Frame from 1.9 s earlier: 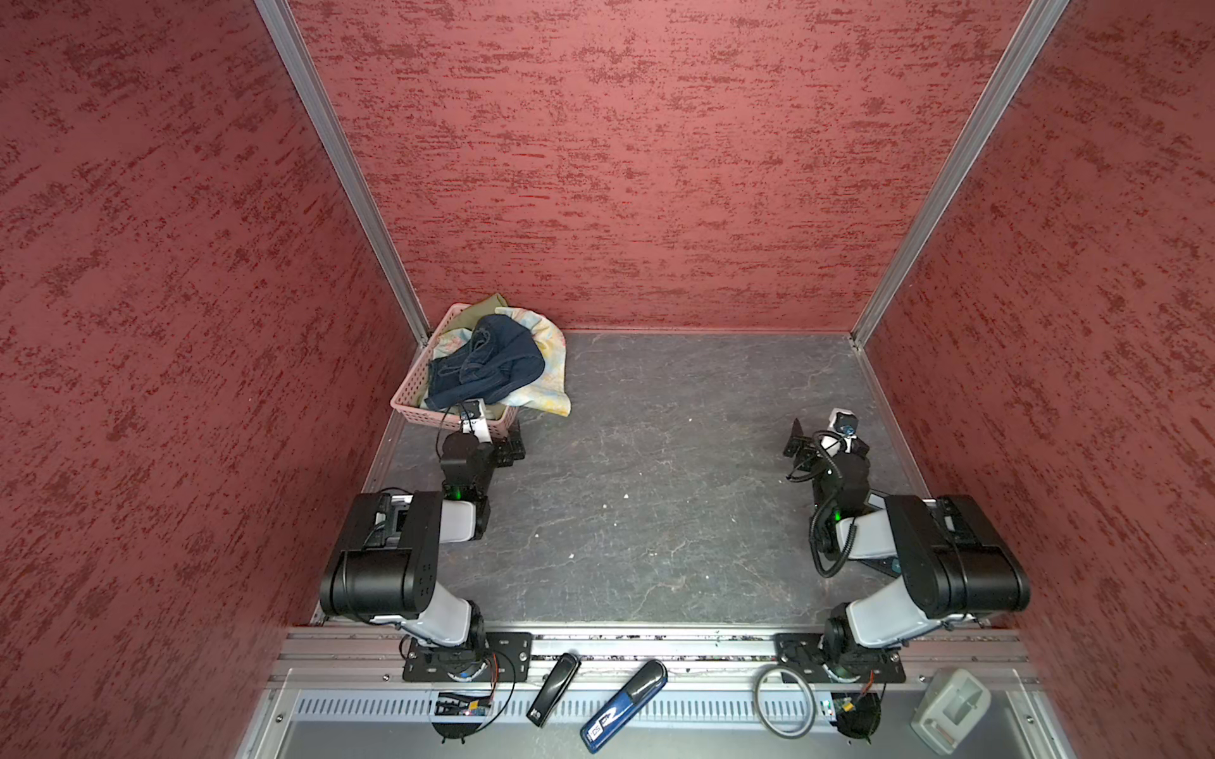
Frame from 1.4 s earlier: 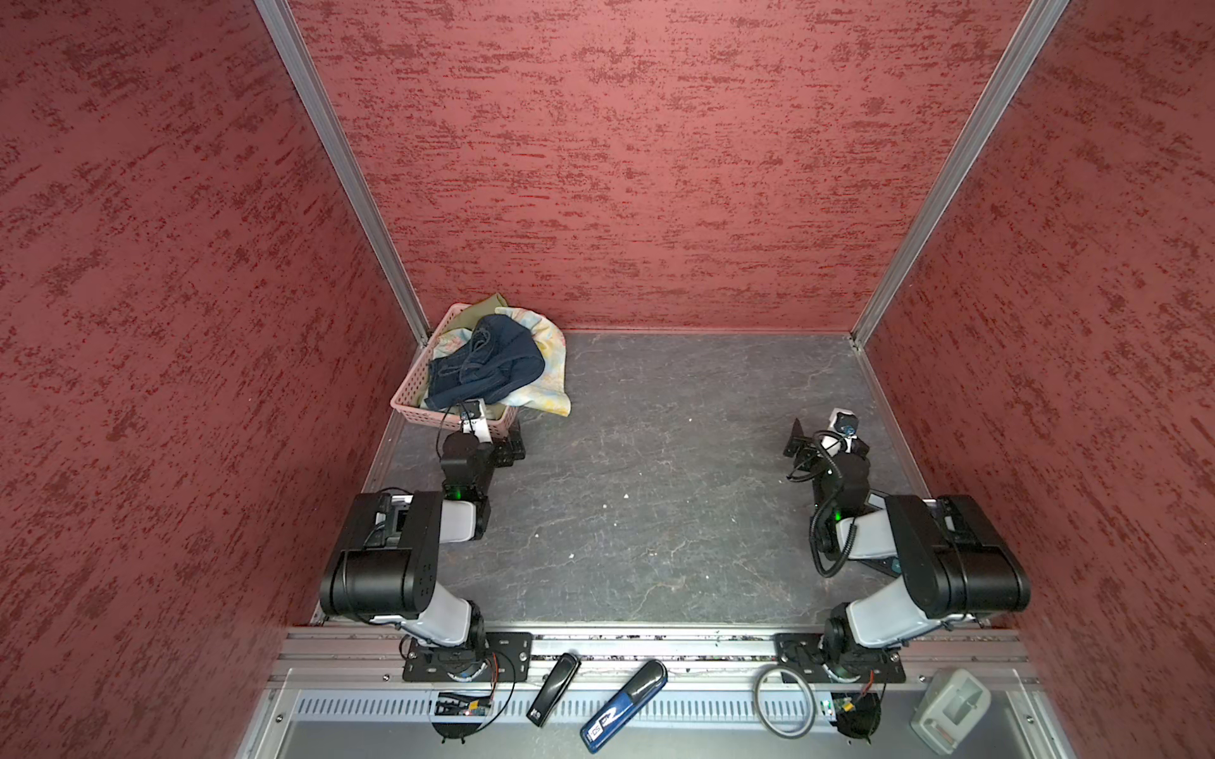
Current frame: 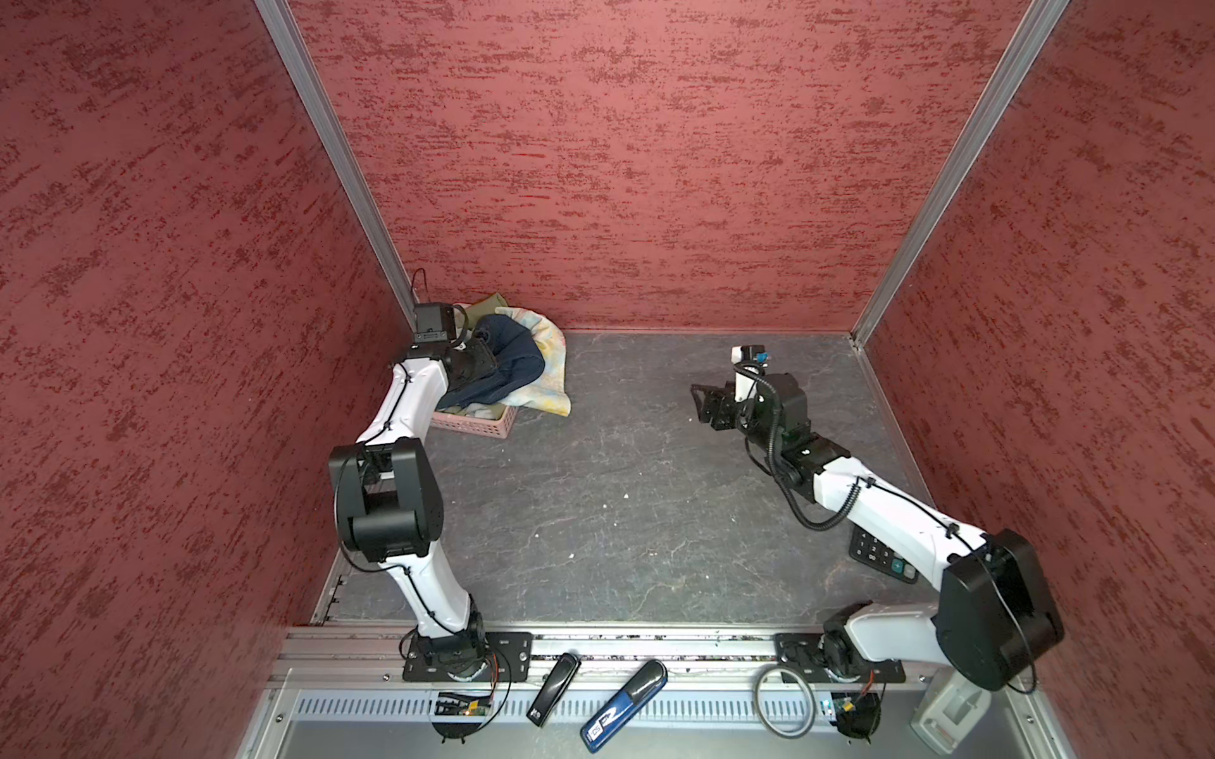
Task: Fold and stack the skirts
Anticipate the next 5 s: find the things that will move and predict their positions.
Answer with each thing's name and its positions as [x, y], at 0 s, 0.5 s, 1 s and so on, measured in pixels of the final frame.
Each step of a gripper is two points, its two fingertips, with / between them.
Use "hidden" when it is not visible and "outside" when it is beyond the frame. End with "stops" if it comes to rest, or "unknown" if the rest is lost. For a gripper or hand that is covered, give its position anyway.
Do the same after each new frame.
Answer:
blue denim skirt: [488, 362] [488, 362] [488, 362] [488, 362] [491, 362] [530, 336] [581, 326] [646, 412] [627, 427] stops
robot's left gripper: [470, 374]/[493, 360] [474, 358]/[490, 351] [491, 325]/[491, 325] [467, 305]/[490, 298] [486, 335]/[498, 333] [503, 269]/[504, 269] [624, 219]/[625, 219] [629, 264]/[632, 264] [588, 327]/[625, 317] [515, 334]/[558, 323] [509, 366]/[549, 352]
robot's right gripper: [695, 386]/[727, 385] [678, 384]/[712, 380] [675, 382]/[708, 377] [669, 388]/[702, 383] [658, 396]/[691, 388] [668, 380]/[703, 373] [765, 337]/[809, 348] [812, 312]/[857, 330] [736, 371]/[772, 377] [636, 437]/[665, 432] [626, 432]/[630, 432]

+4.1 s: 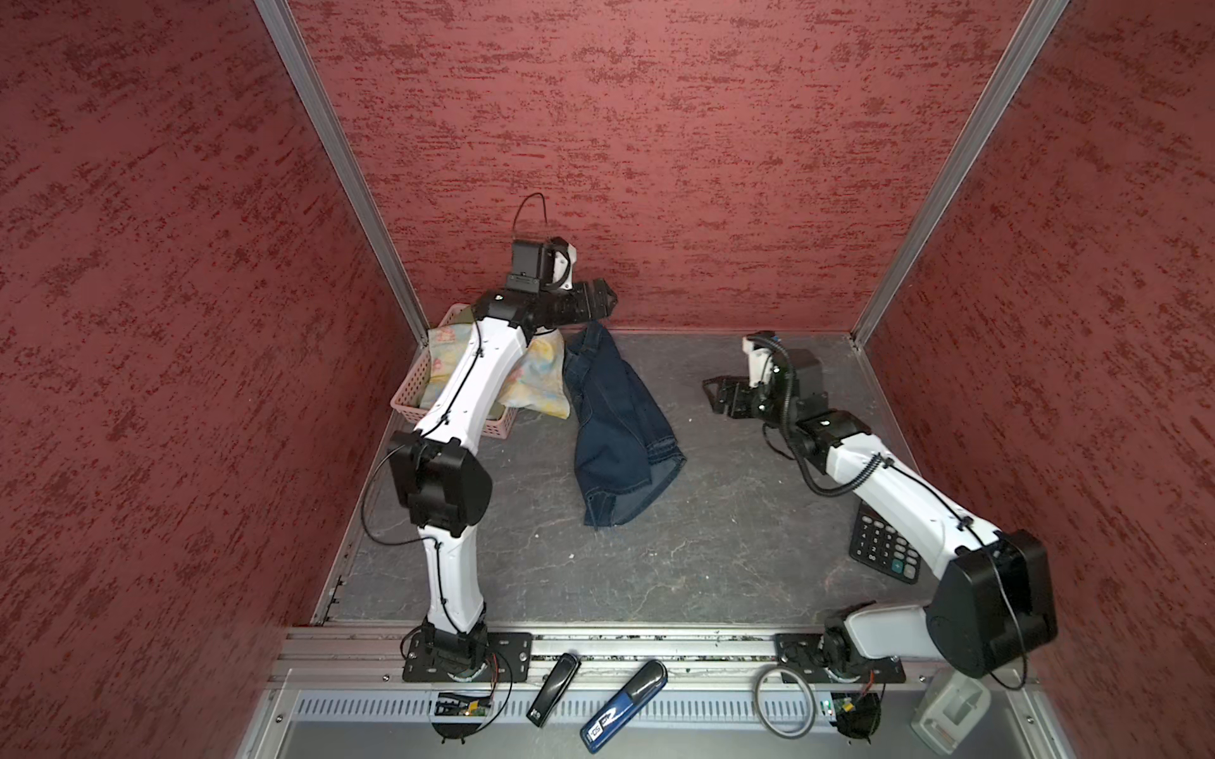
blue denim skirt: [619, 427] [619, 427] [619, 427] [659, 420] [700, 413] [704, 438] [702, 452] [702, 452] [701, 450] [696, 443] [696, 428]
robot's left gripper: [575, 307]/[615, 299] [508, 352]/[551, 339] [510, 364]/[550, 350] [497, 352]/[538, 337] [491, 337]/[532, 322] [543, 380]/[585, 372] [589, 436]/[618, 436] [610, 439]/[611, 439] [611, 409]/[612, 409] [612, 400]/[614, 400] [612, 394]/[613, 394]
robot's right gripper: [703, 385]/[737, 385] [631, 440]/[659, 435] [630, 429]/[631, 429] [664, 318]/[666, 317] [721, 241]/[723, 241] [720, 376]/[758, 379] [750, 428]/[788, 439] [744, 471]/[781, 484] [731, 518]/[760, 529] [713, 534]/[735, 543] [711, 494]/[712, 494]

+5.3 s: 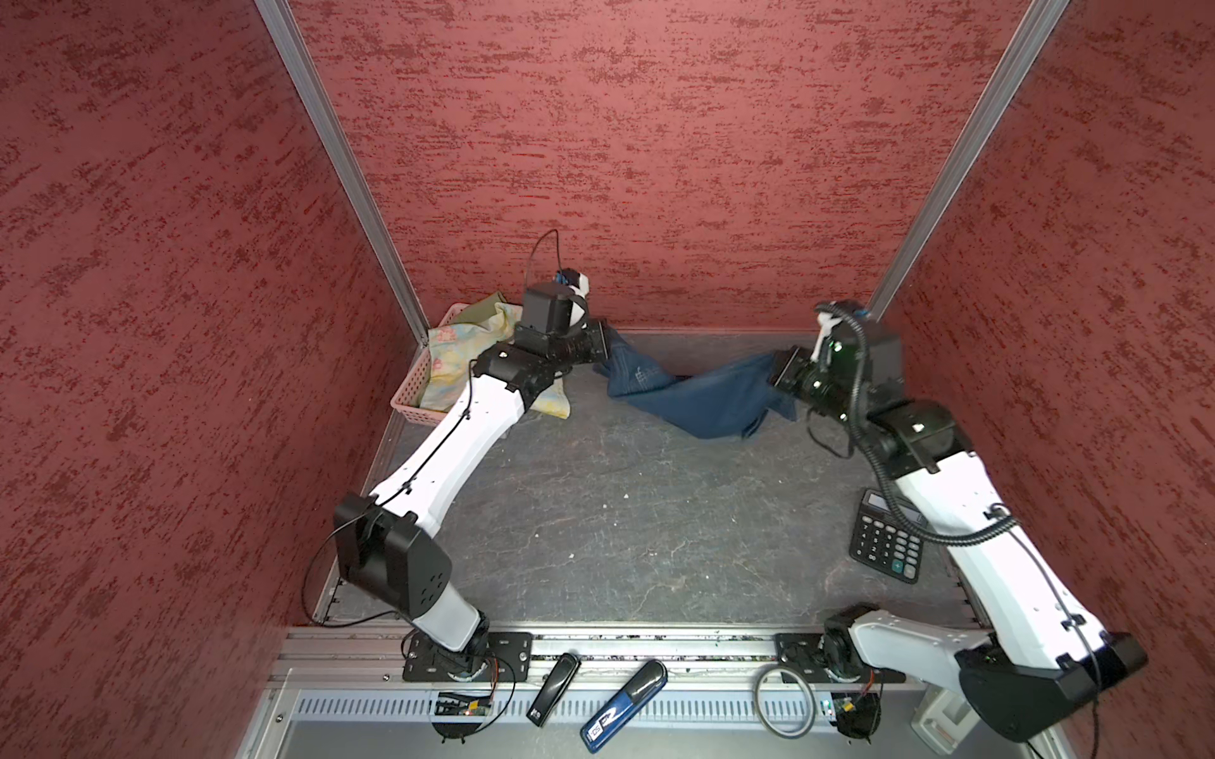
blue denim skirt: [701, 393] [712, 361] [718, 323] [737, 385] [716, 408] [695, 430] stops
robot's left gripper: [608, 332]/[609, 331] [590, 269]/[592, 269] [588, 314]/[589, 314] [580, 278]/[581, 277] [583, 301]/[584, 301] [561, 452]/[595, 445] [583, 394]/[619, 390] [594, 417]/[617, 414] [585, 400]/[608, 394] [595, 386]/[614, 379] [600, 365]/[626, 354]
robot's right gripper: [774, 356]/[775, 356] [840, 241]/[842, 242] [848, 277]/[849, 278] [871, 231]/[872, 232] [838, 236]/[839, 237] [787, 416]/[812, 429] [781, 384]/[810, 398] [758, 416]/[786, 428] [748, 370]/[775, 380] [752, 387]/[778, 397] [751, 415]/[779, 426]

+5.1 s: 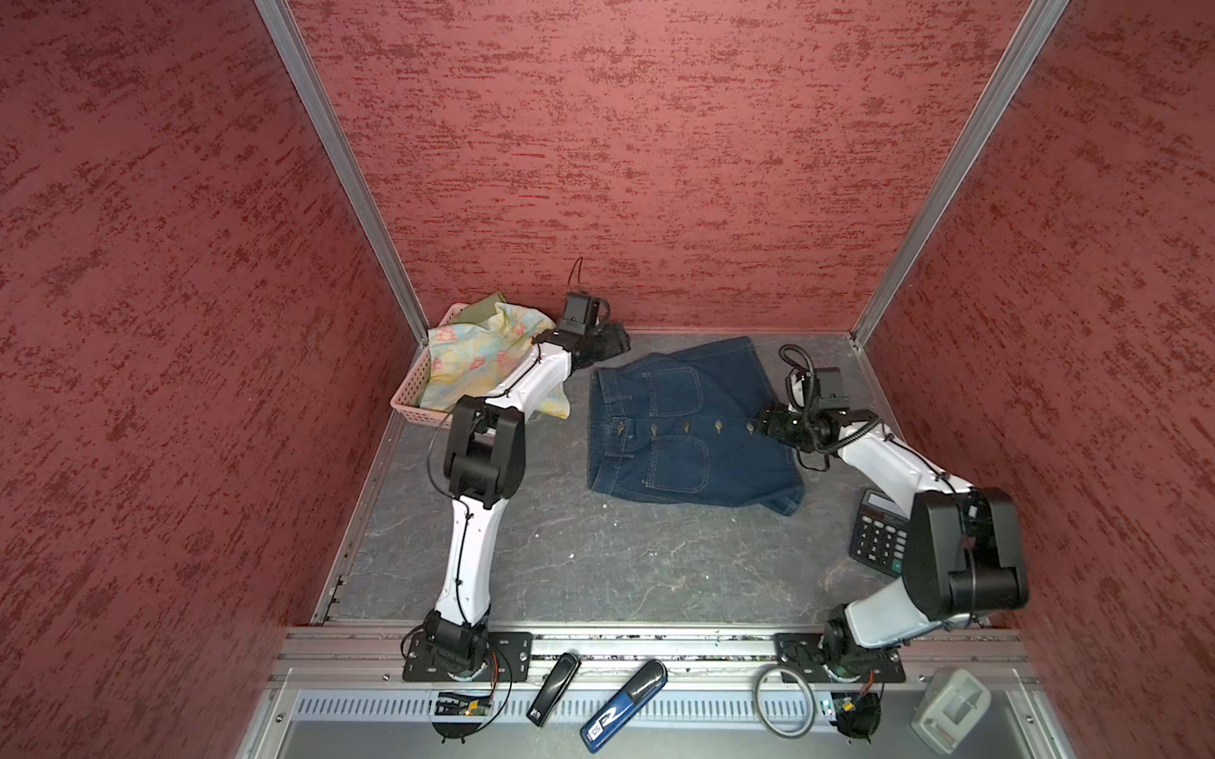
blue denim skirt: [693, 431] [693, 431] [693, 431] [695, 430] [696, 429] [683, 420] [680, 417] [680, 417] [680, 417] [679, 410] [678, 399]
robot's left gripper: [600, 349]/[629, 338] [587, 414]/[615, 412] [593, 483]/[615, 485] [600, 478]/[619, 479] [611, 479]/[611, 479] [582, 415]/[583, 415] [583, 411]/[583, 411] [583, 411]/[583, 410] [583, 411]/[584, 411] [590, 408]/[590, 407] [587, 390]/[587, 390]
robot's right gripper: [755, 421]/[784, 432] [767, 442]/[798, 456] [772, 454]/[803, 469] [773, 461]/[805, 475] [773, 467]/[806, 481] [757, 468]/[786, 481] [738, 486]/[759, 500] [743, 499]/[758, 511] [738, 510]/[748, 516] [732, 509]/[738, 512] [740, 466]/[742, 467]

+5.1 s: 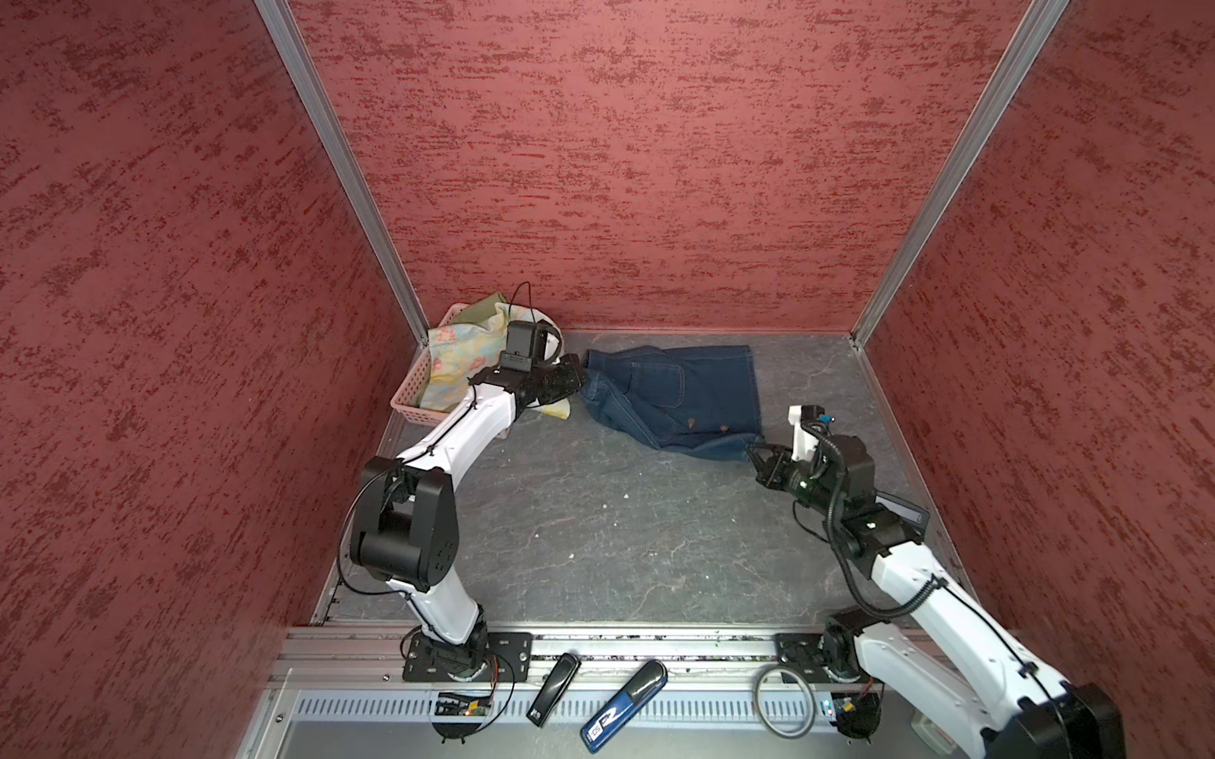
blue denim skirt: [678, 397] [676, 368] [687, 321] [714, 289] [703, 365] [688, 435] [683, 421] [691, 388] [707, 341] [705, 377] [709, 337]
robot's left gripper: [585, 377]/[586, 376] [563, 300]/[564, 300] [571, 254]/[572, 253] [594, 252]/[595, 252] [590, 477]/[591, 477] [586, 453]/[587, 452] [593, 389]/[593, 389] [590, 377]/[590, 376] [573, 305]/[574, 305] [561, 296]/[562, 296] [585, 290]/[586, 290]
robot's right gripper: [746, 446]/[747, 446] [806, 329]/[808, 329] [827, 240]/[829, 241] [853, 218]/[855, 218] [794, 441]/[795, 442] [794, 453]/[796, 454] [792, 398]/[794, 398] [777, 381]/[778, 382] [856, 279]/[858, 279] [884, 259]/[886, 259] [858, 264]/[860, 264]

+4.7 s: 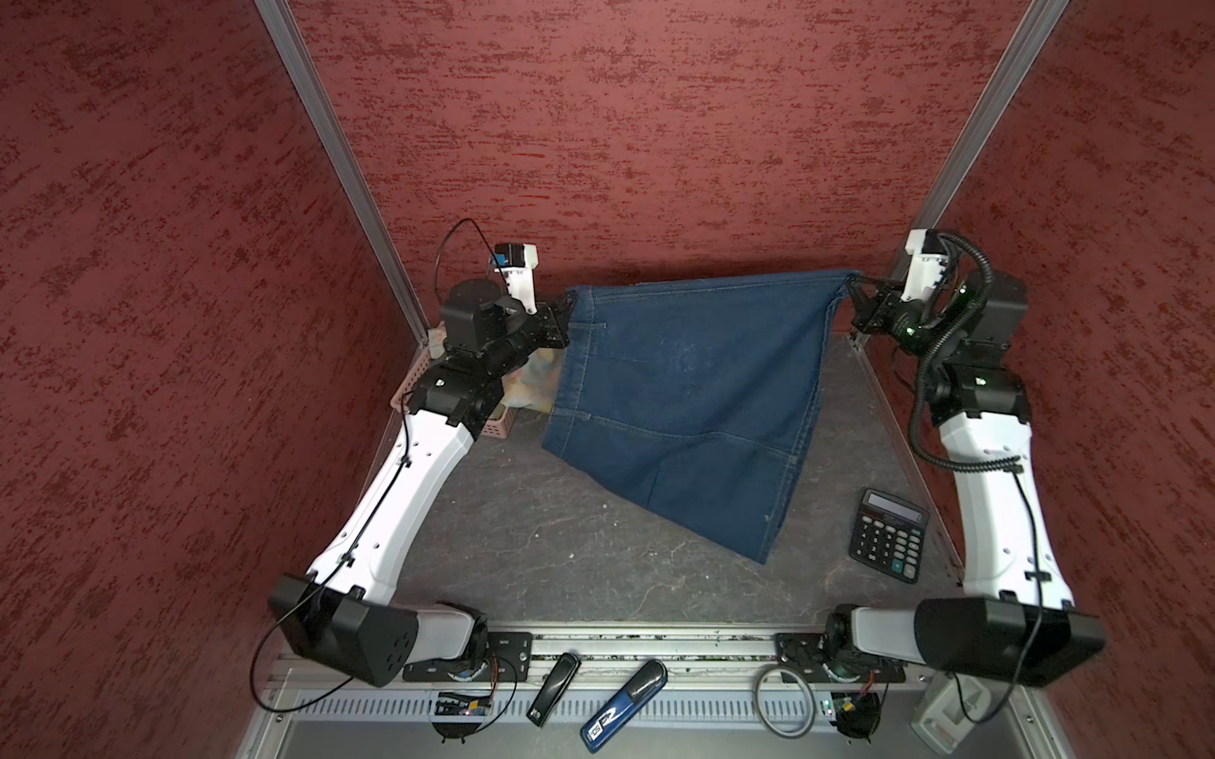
blue denim skirt: [699, 398] [716, 296] [685, 405] [670, 455] [661, 463] stops
robot's left gripper: [571, 295]/[572, 295] [575, 286]/[576, 286] [562, 462]/[563, 462] [554, 450]/[557, 449] [518, 454]/[553, 447] [549, 468]/[588, 465] [548, 514]/[586, 510] [557, 484]/[595, 478] [572, 392]/[612, 383] [566, 380]/[597, 373] [571, 384]/[596, 378]
robot's right gripper: [855, 278]/[857, 278] [872, 260]/[874, 260] [812, 411]/[846, 409] [780, 406]/[806, 421] [757, 456]/[782, 475] [747, 389]/[773, 402] [734, 367]/[755, 376] [738, 356]/[738, 357] [758, 353]/[764, 356] stops

